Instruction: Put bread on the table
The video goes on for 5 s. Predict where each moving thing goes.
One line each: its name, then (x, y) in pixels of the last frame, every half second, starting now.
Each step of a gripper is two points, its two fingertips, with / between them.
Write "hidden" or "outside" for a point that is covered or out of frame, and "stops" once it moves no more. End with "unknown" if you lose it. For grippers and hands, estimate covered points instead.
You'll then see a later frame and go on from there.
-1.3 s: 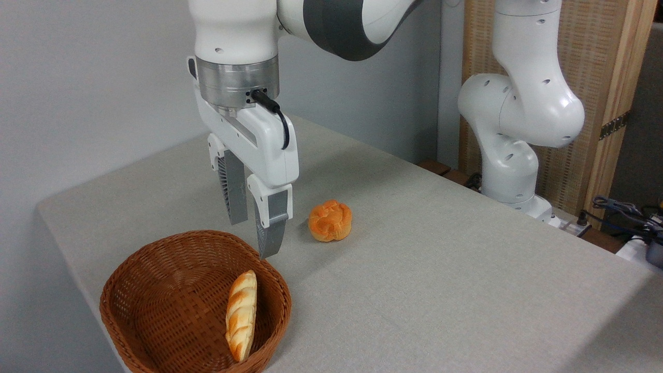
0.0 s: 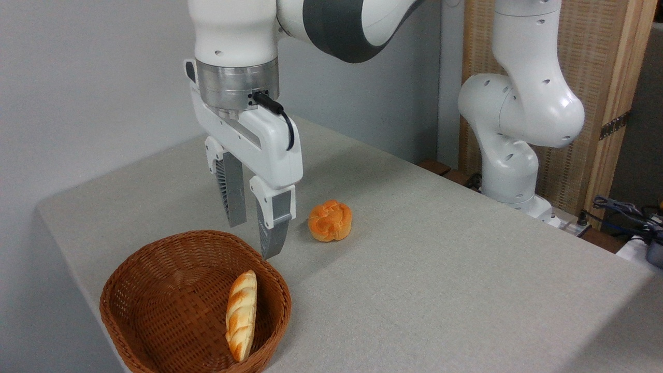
long striped bread loaf: (241, 316) (241, 316) (241, 316) (241, 316) (241, 316) (238, 316) (234, 316) (232, 315) (218, 291) (256, 247) (298, 234)
robot gripper: (236, 225)/(270, 257) (220, 249)/(267, 272) (204, 274)/(263, 287) (219, 313)/(271, 324) (206, 313)/(260, 325) (210, 314)/(251, 323) (214, 316)/(242, 321) (217, 310)/(233, 316) (201, 283)/(220, 290) (239, 238)/(257, 246) (281, 229)/(294, 236)

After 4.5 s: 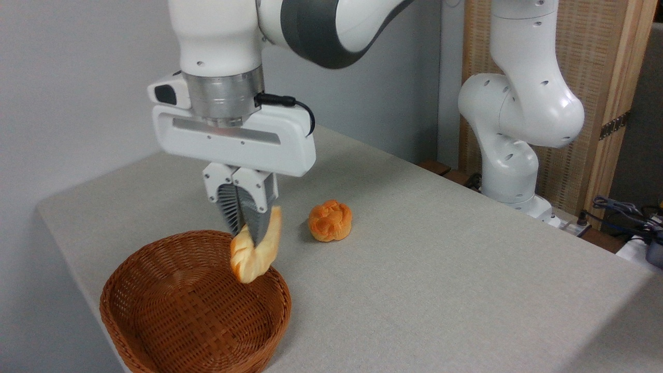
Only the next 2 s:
long striped bread loaf: (256, 247) (298, 234) (333, 226) (333, 237) (333, 247)
robot gripper: (239, 238)/(257, 246) (281, 229)/(294, 236) (313, 221)/(325, 230) (311, 222)/(327, 238) (308, 223)/(329, 245)

